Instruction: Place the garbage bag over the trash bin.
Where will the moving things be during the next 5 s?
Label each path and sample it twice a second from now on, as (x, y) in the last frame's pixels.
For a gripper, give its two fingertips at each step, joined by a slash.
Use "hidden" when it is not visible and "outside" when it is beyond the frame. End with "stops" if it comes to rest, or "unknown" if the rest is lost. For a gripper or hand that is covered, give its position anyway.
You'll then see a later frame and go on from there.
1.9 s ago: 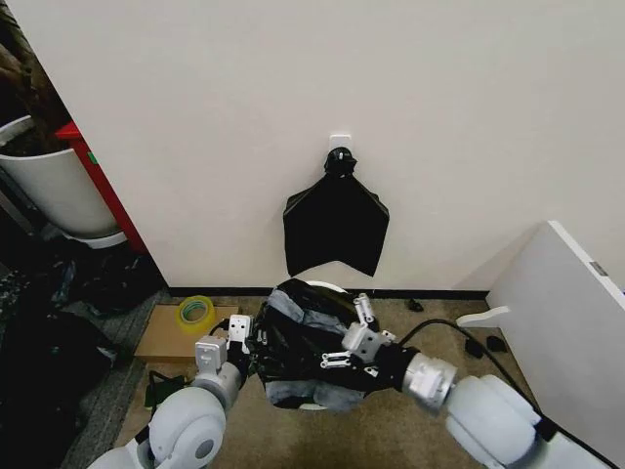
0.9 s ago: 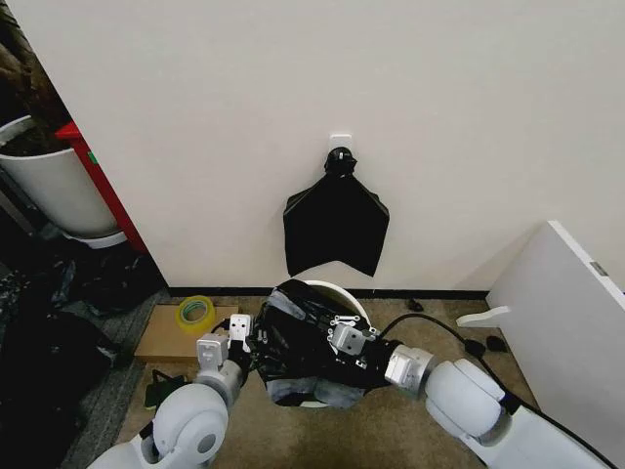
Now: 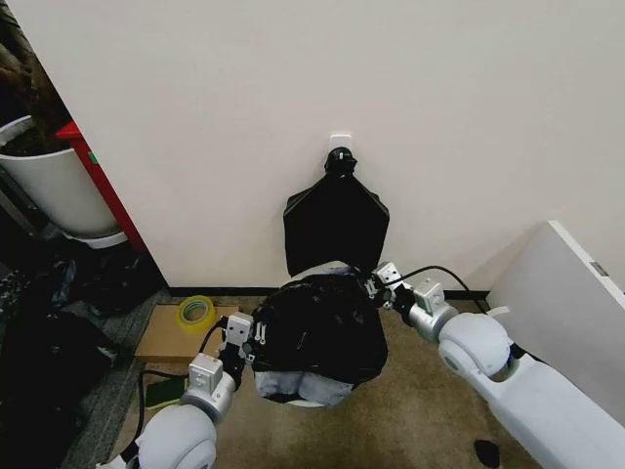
black garbage bag: (318, 336) (315, 334) (312, 331) (294, 321) (294, 318) (296, 319) (297, 320) (291, 326) (296, 320) (303, 322) (294, 318)
white trash bin: (312, 344) (311, 342) (308, 343) (294, 330) (293, 326) (296, 328) (295, 327) (290, 322) (295, 317) (302, 322) (292, 318)
robot's left gripper: (263, 305)/(263, 305) (261, 304)/(262, 304) (256, 314)/(257, 314) (246, 310)/(246, 310) (246, 306)/(246, 306) (250, 308)/(250, 308) (248, 307)/(248, 307) (243, 307)/(244, 307) (247, 307)/(247, 307) (253, 315)/(254, 315) (245, 311)/(246, 311)
robot's right gripper: (358, 272)/(357, 272) (363, 295)/(363, 295) (386, 268)/(370, 277) (362, 279)/(332, 319) (328, 343)/(310, 392) (319, 349)/(310, 371) (318, 360)/(318, 361) (323, 389)/(322, 389) (340, 378)/(340, 379) (348, 384)/(348, 384) (340, 388)/(338, 396)

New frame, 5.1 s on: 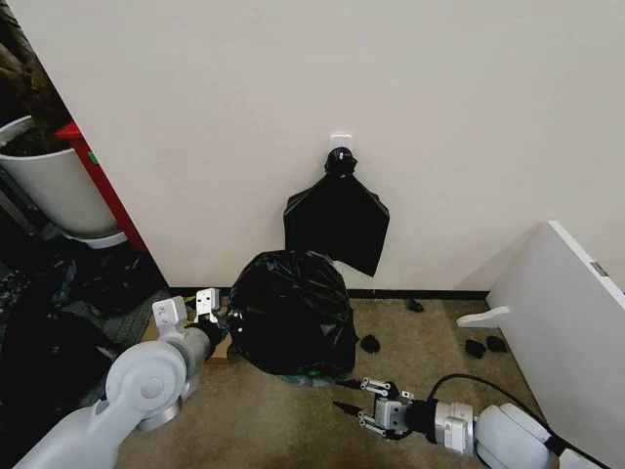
black garbage bag: (292, 318) (293, 331) (295, 345) (299, 354) (308, 357) (317, 360) (323, 359) (317, 348) (306, 342) (313, 343) (327, 348)
white trash bin: (290, 317) (292, 330) (295, 344) (299, 354) (307, 357) (315, 360) (321, 360) (316, 348) (306, 342) (313, 343) (327, 349)
robot's left gripper: (244, 309)/(244, 309) (242, 309)/(242, 309) (246, 311)/(246, 311) (253, 323)/(253, 323) (264, 324)/(264, 324) (266, 324)/(267, 324) (271, 323)/(272, 323) (269, 317)/(269, 317) (254, 324)/(254, 324) (266, 324)/(266, 324) (284, 324)/(284, 324)
robot's right gripper: (339, 387)/(337, 402) (337, 330)/(323, 374) (384, 269)/(368, 286) (374, 290)/(359, 307) (368, 295)/(359, 303) (365, 298)/(365, 299) (376, 290)/(376, 290) (378, 299)/(376, 301) (398, 289)/(380, 293) (350, 323)/(350, 323) (320, 339)/(320, 339)

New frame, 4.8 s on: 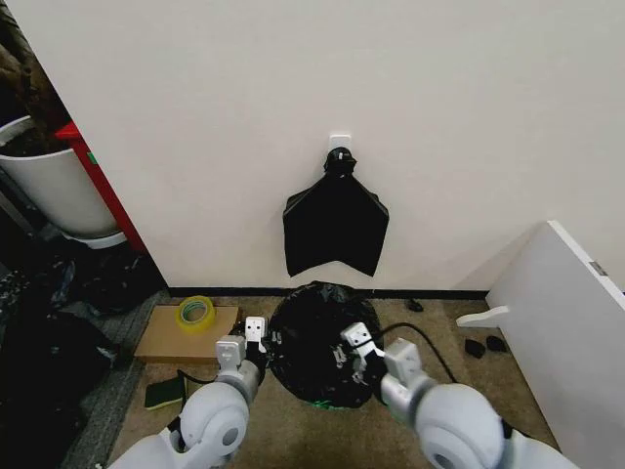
black garbage bag: (324, 345) (332, 352) (333, 359) (334, 364) (335, 369) (334, 371) (327, 367) (302, 343) (291, 333) stops
white trash bin: (324, 346) (332, 353) (333, 359) (334, 361) (335, 364) (334, 366) (327, 362) (302, 340) (291, 331) stops
robot's left gripper: (279, 324)/(279, 324) (285, 325)/(285, 325) (284, 328)/(284, 328) (284, 330)/(284, 330) (284, 331)/(284, 331) (284, 332)/(284, 332) (281, 333)/(281, 333) (255, 322)/(255, 322) (245, 323)/(245, 323) stops
robot's right gripper: (325, 337)/(325, 337) (315, 337)/(315, 337) (316, 341)/(316, 341) (320, 339)/(320, 339) (319, 340)/(319, 340) (319, 338)/(319, 338) (311, 335)/(311, 335) (302, 330)/(283, 343) (360, 344)/(324, 365) (346, 379)/(324, 390) (334, 381)/(331, 383)

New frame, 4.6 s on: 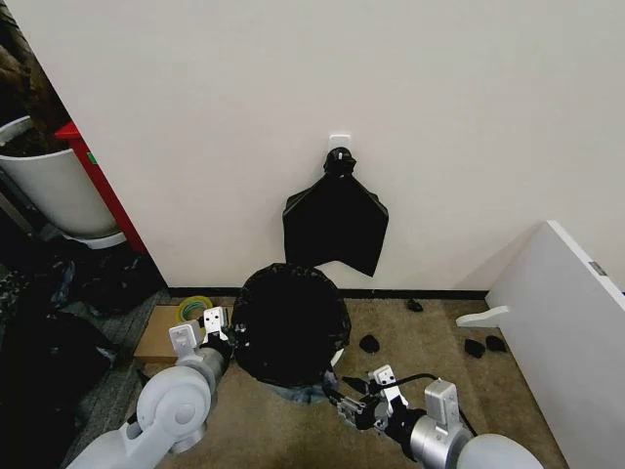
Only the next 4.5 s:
black garbage bag: (291, 331) (296, 332) (301, 332) (301, 331) (293, 330) (304, 330) (311, 331) stops
white trash bin: (291, 328) (295, 329) (298, 330) (298, 329) (292, 328) (303, 328) (310, 331) (315, 334) stops
robot's left gripper: (245, 321)/(245, 321) (245, 317)/(245, 317) (251, 318)/(251, 318) (252, 327)/(252, 327) (245, 327)/(245, 327) (261, 324)/(261, 324) (268, 332)/(268, 332) (261, 335)/(273, 330) (243, 318)/(274, 315) (197, 314)/(242, 317)
robot's right gripper: (342, 381)/(325, 390) (333, 382)/(333, 382) (347, 391)/(347, 391) (353, 381)/(349, 383) (358, 375)/(334, 390) (368, 363)/(330, 383) (369, 359)/(331, 378) (368, 359)/(330, 378) (367, 356)/(329, 373) (418, 331)/(376, 332)

